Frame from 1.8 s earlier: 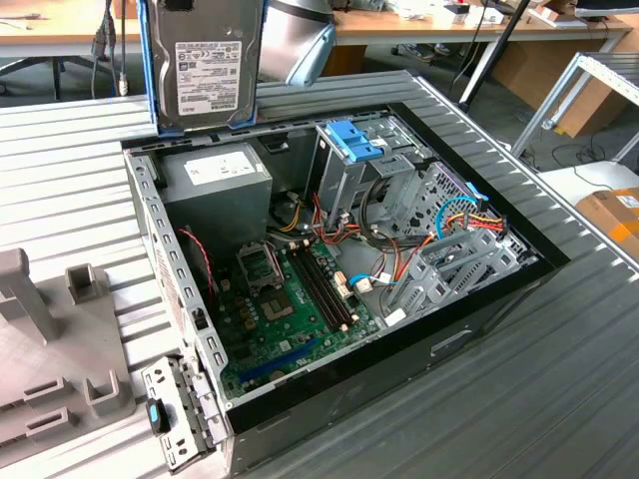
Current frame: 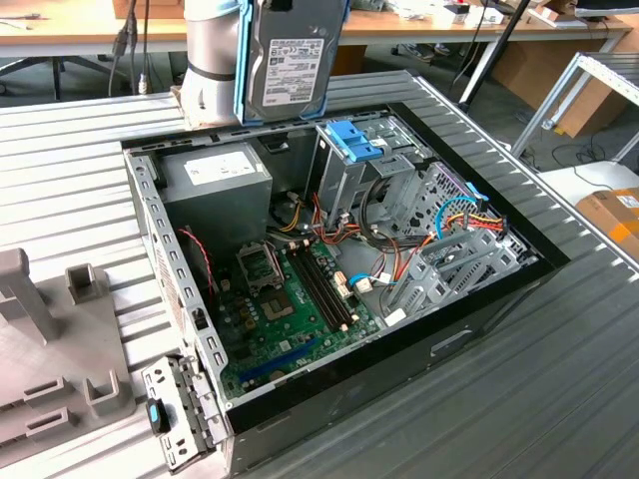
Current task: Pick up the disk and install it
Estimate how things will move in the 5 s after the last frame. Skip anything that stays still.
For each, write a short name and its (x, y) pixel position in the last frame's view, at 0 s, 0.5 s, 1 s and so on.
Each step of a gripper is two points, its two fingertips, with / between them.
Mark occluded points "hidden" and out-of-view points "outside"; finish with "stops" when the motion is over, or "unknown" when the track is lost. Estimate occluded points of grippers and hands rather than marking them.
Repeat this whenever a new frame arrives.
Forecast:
hard disk in blue caddy: (292, 50) (305, 53) (321, 58) (338, 66) (356, 77) (370, 90) (384, 103) (398, 116) (412, 129) (417, 134) (424, 141)
gripper: outside/(280, 10) (282, 0)/(294, 14) (303, 6)/(316, 20) (323, 14)/(337, 29) (337, 25)/(351, 40) (353, 39)/(369, 55) (370, 54)/(387, 71) (382, 65)/(400, 83) (396, 77)/(415, 96) (399, 82)/(418, 102) (412, 90)/(431, 110)

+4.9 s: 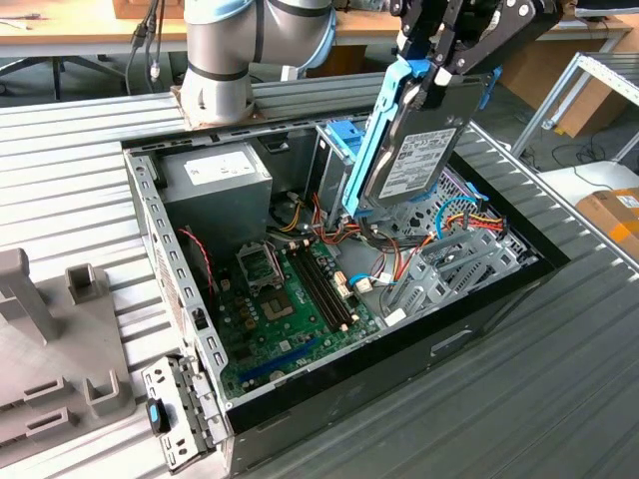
hard disk in blue caddy: (421, 139) (433, 150) (444, 158) (453, 161) (461, 166) (468, 170) (474, 173) (479, 175) (484, 177) (488, 178) (493, 178)
gripper: (408, 87)/(427, 107) (425, 100)/(445, 120) (435, 106)/(455, 126) (448, 108)/(468, 128) (457, 114)/(478, 134) (466, 119)/(486, 140) (477, 125)/(497, 146) (482, 125)/(502, 146) (486, 127)/(506, 147) (490, 127)/(511, 147) (495, 126)/(515, 146)

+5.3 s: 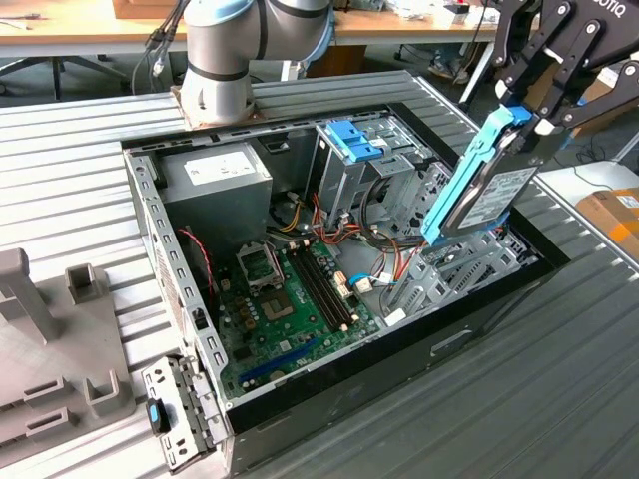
hard disk in blue caddy: (495, 178) (500, 183) (502, 190) (502, 198) (501, 202) (504, 201) (506, 198) (504, 196) (503, 194) (500, 191) (498, 189)
gripper: (499, 127)/(519, 146) (503, 132)/(523, 152) (507, 142)/(526, 162) (508, 150)/(528, 170) (507, 154)/(526, 175) (507, 152)/(526, 173) (513, 151)/(532, 171) (513, 150)/(531, 170) (509, 147)/(527, 167) (504, 143)/(522, 162) (500, 139)/(517, 158)

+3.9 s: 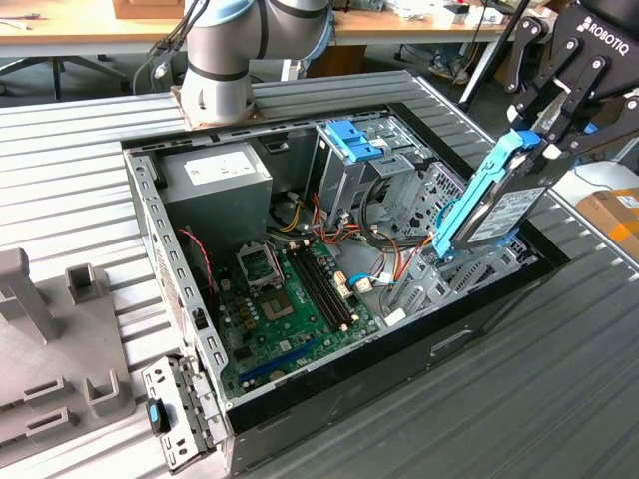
hard disk in blue caddy: (503, 195) (501, 192) (498, 189) (496, 186) (493, 184) (491, 185) (491, 188) (493, 188) (491, 183) (488, 178) (483, 173)
gripper: (509, 148)/(528, 167) (504, 143)/(523, 163) (501, 140)/(519, 159) (497, 136)/(514, 155) (494, 133)/(511, 151) (496, 139)/(513, 158) (495, 141)/(512, 160) (498, 141)/(515, 159) (496, 137)/(513, 156) (492, 130)/(509, 148) (487, 124)/(503, 142)

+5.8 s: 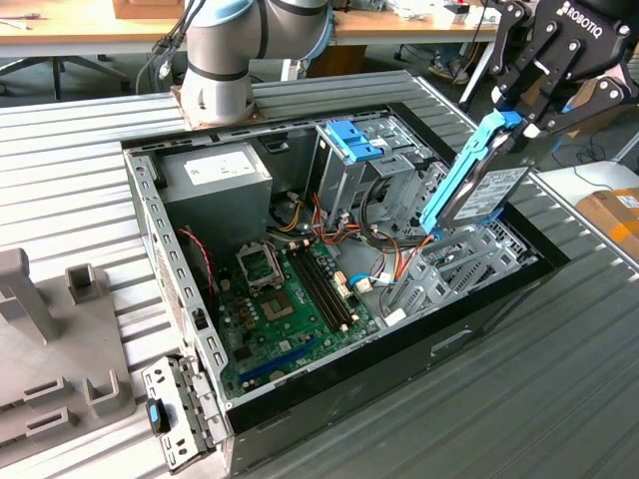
hard disk in blue caddy: (487, 174) (489, 172) (492, 169) (495, 166) (498, 163) (498, 166) (498, 170) (499, 177) (499, 184) (499, 192) (493, 205)
gripper: (493, 128)/(510, 147) (495, 127)/(511, 146) (500, 119)/(517, 138) (502, 115)/(519, 134) (505, 114)/(523, 134) (509, 119)/(527, 140) (506, 122)/(523, 143) (504, 128)/(522, 149) (504, 136)/(522, 158) (505, 146)/(524, 169) (501, 160)/(519, 182)

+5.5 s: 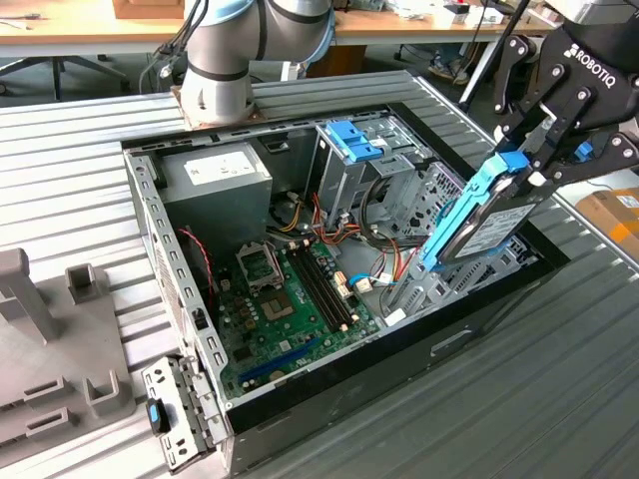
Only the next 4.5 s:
hard disk in blue caddy: (491, 212) (488, 205) (484, 199) (481, 194) (477, 187) (475, 182) (473, 179) (471, 171) (469, 167) (467, 164)
gripper: (497, 167)/(514, 189) (493, 168)/(510, 190) (488, 154)/(505, 174) (487, 150)/(503, 170) (480, 142)/(496, 162) (478, 139)/(493, 158) (477, 134)/(493, 153) (473, 127)/(489, 146) (473, 123)/(488, 141) (470, 117)/(485, 135)

